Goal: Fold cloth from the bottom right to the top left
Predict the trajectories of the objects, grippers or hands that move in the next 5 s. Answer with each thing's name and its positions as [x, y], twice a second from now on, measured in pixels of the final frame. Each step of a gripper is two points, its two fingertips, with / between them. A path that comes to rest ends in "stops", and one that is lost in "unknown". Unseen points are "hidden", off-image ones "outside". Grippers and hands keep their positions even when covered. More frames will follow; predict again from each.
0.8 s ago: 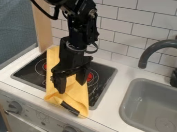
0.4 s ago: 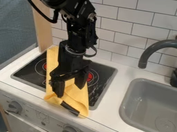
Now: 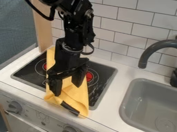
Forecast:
yellow cloth with black tape: [67, 79] [67, 79] [67, 79] [67, 79] [67, 78] [66, 75] [65, 71] [64, 69] [63, 66] stops
black robot gripper: [57, 96]/[78, 87] [51, 102]/[71, 93] [52, 111]/[71, 101] [57, 111]/[68, 105] [60, 107]/[66, 104] [61, 96]/[66, 93] [61, 85]/[66, 82] [57, 74]/[61, 72] [53, 63]/[57, 61] [52, 62]/[56, 59] [52, 66]/[57, 62]

